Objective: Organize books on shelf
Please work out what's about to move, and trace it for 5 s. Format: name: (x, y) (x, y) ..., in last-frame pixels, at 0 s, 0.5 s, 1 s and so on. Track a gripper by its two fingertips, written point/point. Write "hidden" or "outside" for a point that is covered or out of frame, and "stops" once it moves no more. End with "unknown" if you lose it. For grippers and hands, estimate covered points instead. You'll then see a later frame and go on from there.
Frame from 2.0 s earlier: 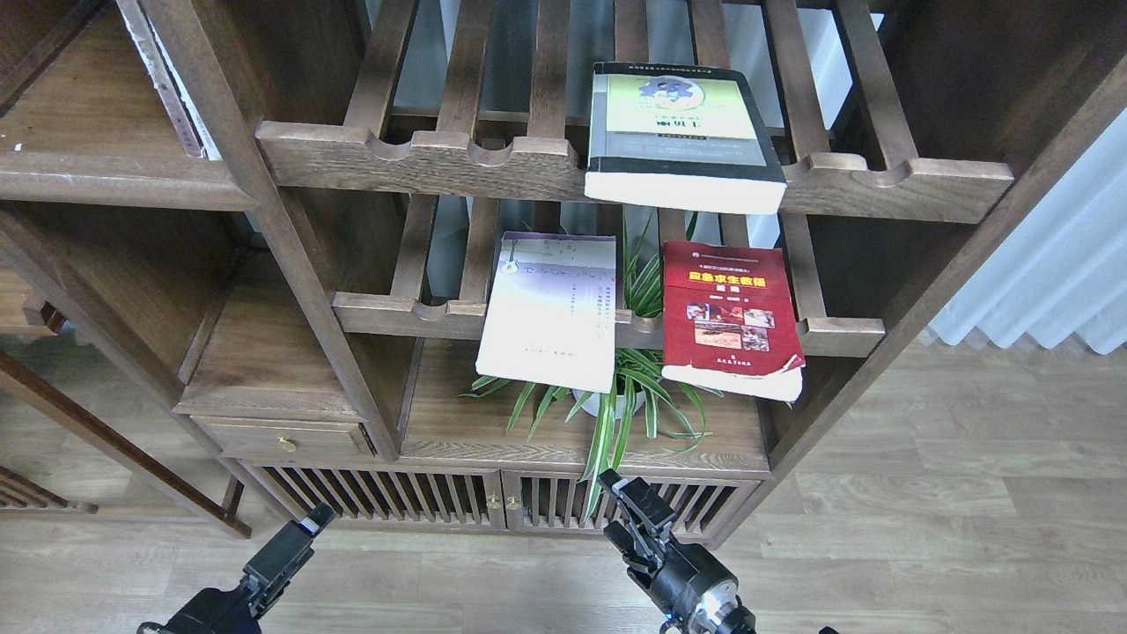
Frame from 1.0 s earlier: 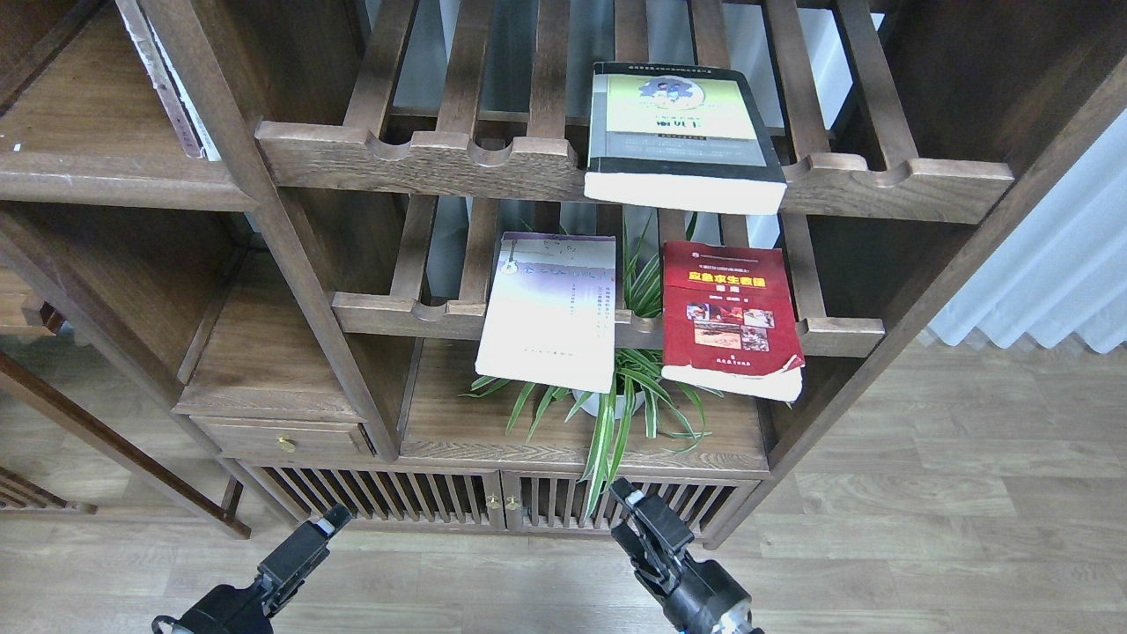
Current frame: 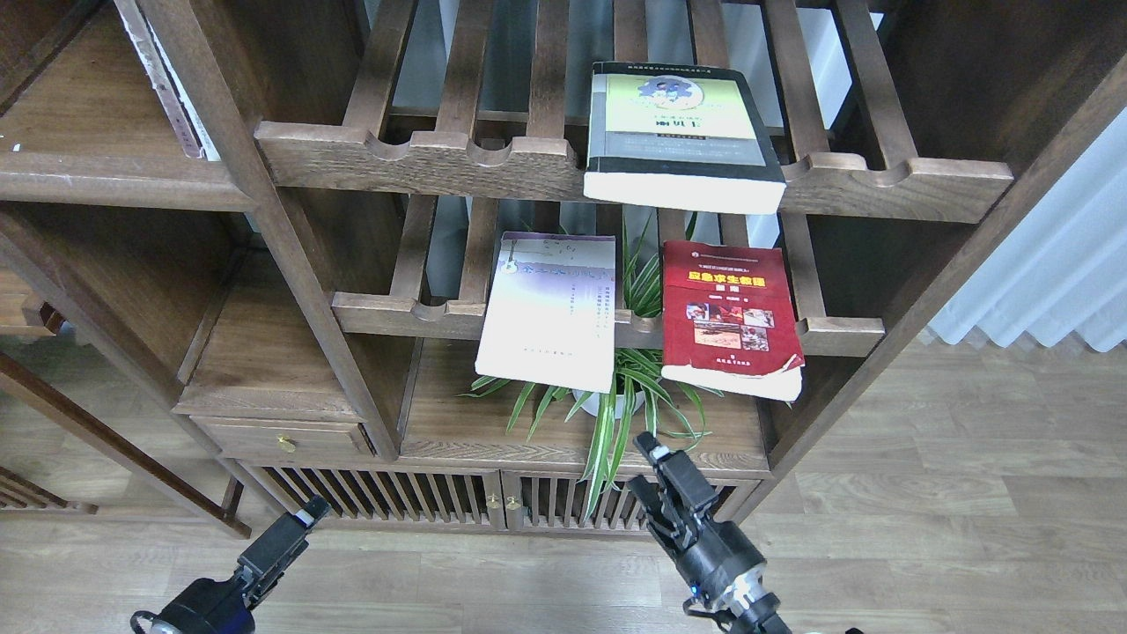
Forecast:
red book: (729, 319) (729, 319) (729, 319) (729, 319) (729, 317) (728, 324) (729, 356) (737, 408) (689, 467) (626, 485) (555, 500)
robot's left gripper: (296, 492)/(352, 544) (292, 494)/(349, 546) (285, 491)/(343, 542) (284, 487)/(341, 538) (260, 477)/(319, 525) (257, 473)/(316, 521) (254, 484)/(313, 531) (256, 508)/(313, 555) (261, 510)/(319, 555) (294, 511)/(353, 552) (329, 500)/(389, 541)
robot's right gripper: (665, 442)/(603, 476) (701, 394)/(635, 421) (722, 371)/(655, 392) (747, 349)/(689, 360) (749, 355)/(722, 358) (739, 340)/(736, 340) (744, 385)/(741, 385) (761, 450)/(758, 451) (740, 499)/(738, 500) (645, 501)/(643, 503) (579, 507)/(576, 511)

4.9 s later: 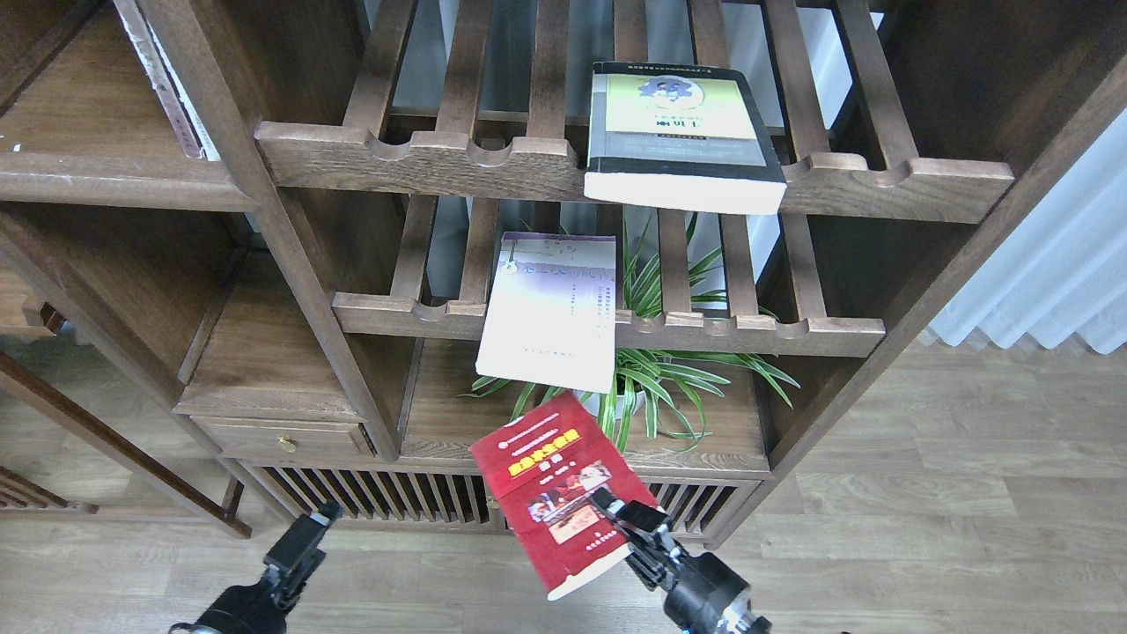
red book: (565, 495) (512, 521) (492, 526) (487, 541) (489, 541) (494, 546) (432, 538) (339, 519) (204, 415) (69, 306) (15, 177)
robot's left gripper: (317, 503)/(377, 544) (377, 486)/(438, 526) (425, 491)/(486, 533) (441, 502)/(492, 537) (460, 505)/(473, 513) (458, 520)/(461, 523) (432, 510)/(436, 512) (310, 481)/(314, 484) (120, 352)/(126, 355) outside outside
robot's right gripper: (591, 503)/(588, 506) (547, 526)/(544, 529) (520, 537)/(517, 541) (513, 559)/(511, 562) (519, 556)/(516, 560) (544, 544)/(539, 549) (581, 528)/(536, 591) (590, 535)/(545, 597) (596, 550)/(552, 612) (596, 563)/(552, 626) (595, 564)/(551, 626)

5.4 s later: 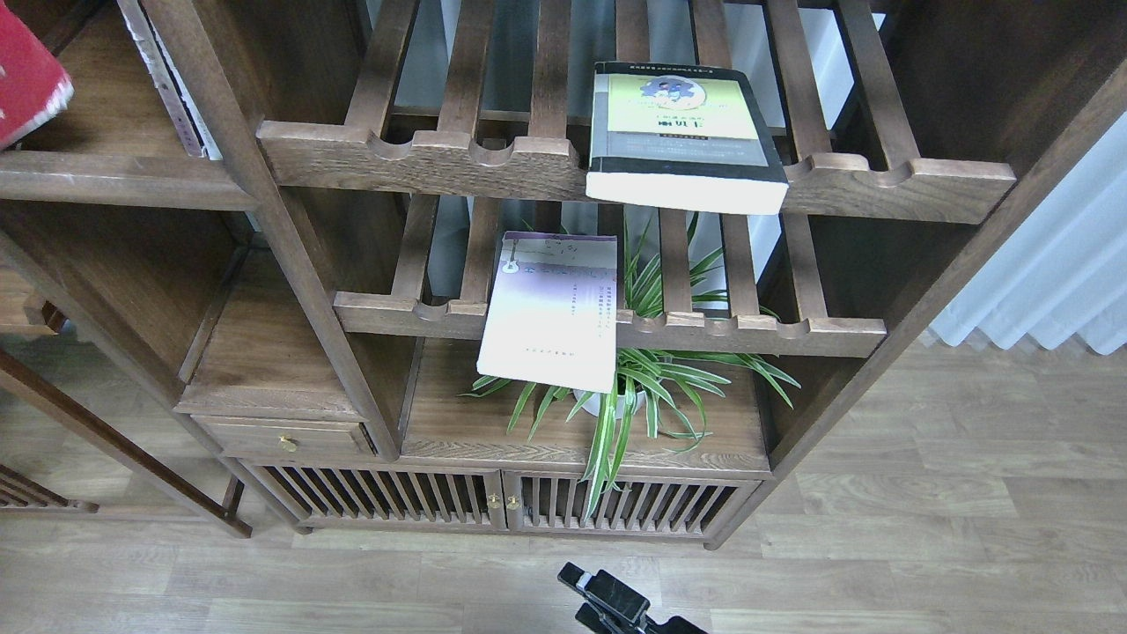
red book: (7, 74) (17, 21) (43, 7) (81, 9) (104, 39) (119, 67) stops
robot's left gripper: outside outside outside outside outside outside outside outside outside/(60, 221) (16, 260)/(132, 300) (25, 334)/(130, 368)
robot's right gripper: (595, 565)/(551, 627) (595, 570)/(550, 632) (595, 569)/(550, 631) (594, 568)/(550, 630) (594, 567)/(549, 628) (593, 566)/(548, 628) (590, 554)/(543, 614) (598, 539)/(549, 595) (618, 516)/(564, 563) (641, 511)/(585, 551) (702, 460)/(642, 493)

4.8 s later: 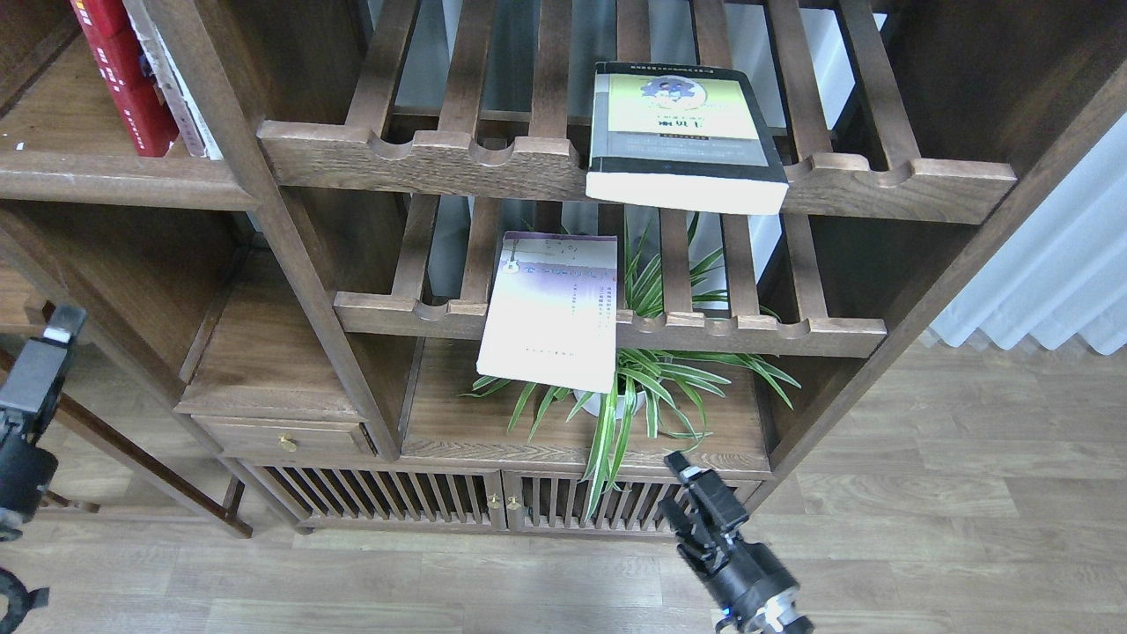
pale lavender book: (549, 310) (549, 310) (549, 310) (549, 310) (549, 310) (546, 312) (520, 342) (476, 425) (455, 487) (433, 518) (435, 518)
robot's left gripper: (23, 306)/(131, 342) (18, 375)/(120, 405) (9, 398)/(110, 423) (7, 392)/(109, 419) outside/(100, 417) (7, 387)/(108, 414) (35, 389)/(130, 420) (160, 419)/(235, 460) (284, 459)/(348, 502) (362, 465)/(422, 509) (393, 458)/(446, 497)
robot's right gripper: (697, 466)/(637, 498) (688, 421)/(628, 456) (660, 356)/(600, 398) (587, 349)/(527, 397) (595, 345)/(539, 389) (598, 342)/(576, 358) (560, 388)/(557, 390) (525, 454)/(523, 457) (496, 515)/(493, 519) (482, 537)/(479, 542) (476, 550)/(473, 555)

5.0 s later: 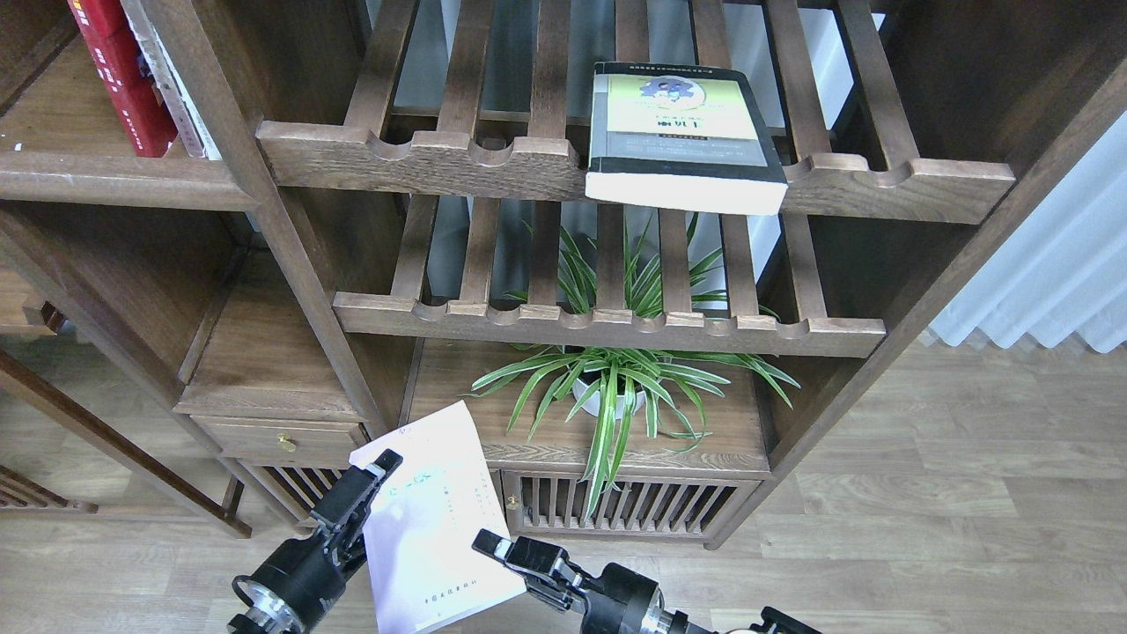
pale lavender book: (435, 518) (443, 523) (428, 528) (413, 526) (386, 525) (318, 486) (179, 379) (40, 272) (15, 185) (2, 101) (7, 24)
robot's left gripper: (389, 456)/(443, 495) (419, 474)/(447, 497) (383, 486)/(388, 490) (359, 488)/(363, 493) (349, 489)/(354, 493) (276, 456)/(280, 461) (115, 360)/(122, 364) outside outside outside outside
robot's right gripper: (476, 550)/(473, 554) (477, 553)/(474, 558) (481, 543)/(479, 548) (485, 539)/(482, 544) (488, 535)/(482, 544) (507, 521)/(473, 582) (513, 521)/(478, 581) (513, 525)/(478, 585) (513, 535)/(479, 596) stops

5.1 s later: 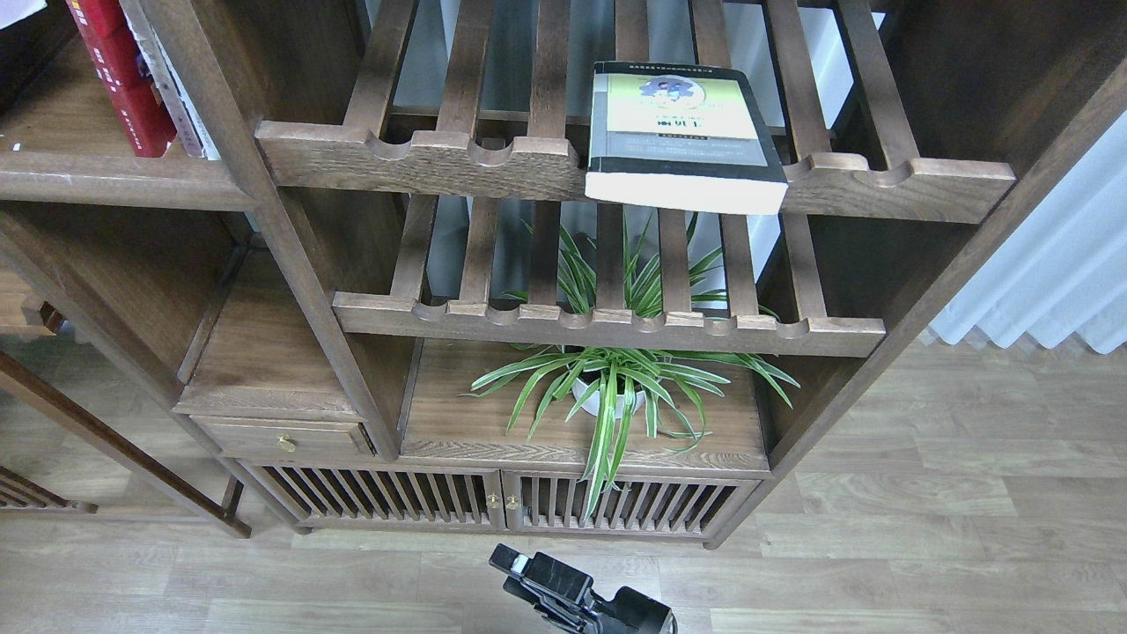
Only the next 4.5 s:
pale lavender book: (9, 5) hidden (42, 4) (52, 17) (58, 30) (61, 50) (62, 64) stops
robot's left gripper: outside outside outside outside outside outside outside outside outside outside/(24, 267)
robot's right gripper: (519, 540)/(484, 600) (518, 541)/(483, 601) (519, 541)/(483, 601) (522, 536)/(486, 595) (522, 536)/(486, 595) (522, 534)/(486, 593) (530, 524)/(493, 581) (545, 508)/(503, 566) (561, 485)/(513, 546) (617, 353)/(556, 400)

